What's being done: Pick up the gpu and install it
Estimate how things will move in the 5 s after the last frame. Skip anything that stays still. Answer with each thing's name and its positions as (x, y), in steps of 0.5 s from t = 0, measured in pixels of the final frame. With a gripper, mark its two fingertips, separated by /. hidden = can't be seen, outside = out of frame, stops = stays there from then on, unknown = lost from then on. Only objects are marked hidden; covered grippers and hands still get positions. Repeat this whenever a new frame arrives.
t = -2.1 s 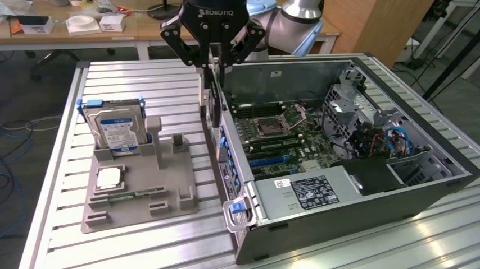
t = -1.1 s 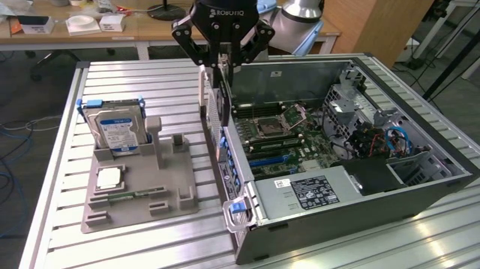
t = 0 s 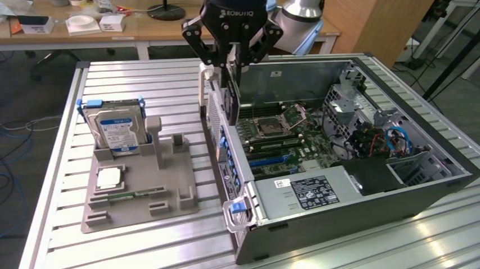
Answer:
green graphics card with black cooler: (230, 90) (233, 90) (236, 90) (240, 89) (245, 89) (250, 88) (256, 88) (261, 88) (266, 87) (271, 87) (276, 86)
gripper: (233, 87)/(223, 88) (236, 87)/(226, 88) (238, 87)/(228, 88) (242, 87)/(232, 87) (248, 86)/(238, 87) (252, 86)/(243, 87) (258, 86)/(248, 86) (263, 85)/(253, 86) (267, 85)/(258, 85) (273, 84)/(263, 85) (279, 84)/(270, 84)

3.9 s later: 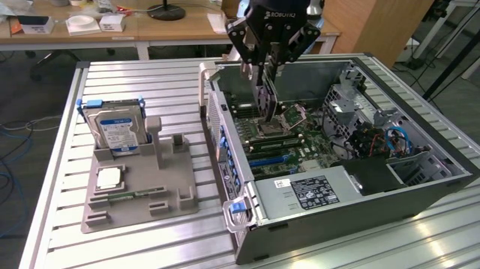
green graphics card with black cooler: (265, 87) (270, 87) (275, 86) (281, 86) (286, 85) (290, 85) (295, 84) (300, 84) (305, 84) (308, 83) (310, 83)
gripper: (266, 85)/(257, 85) (272, 85)/(262, 85) (278, 84)/(268, 85) (283, 84)/(274, 84) (288, 83)/(279, 84) (294, 83)/(285, 83) (299, 82)/(290, 83) (304, 82)/(295, 82) (309, 81)/(300, 82) (313, 81)/(305, 81) (318, 81)/(309, 81)

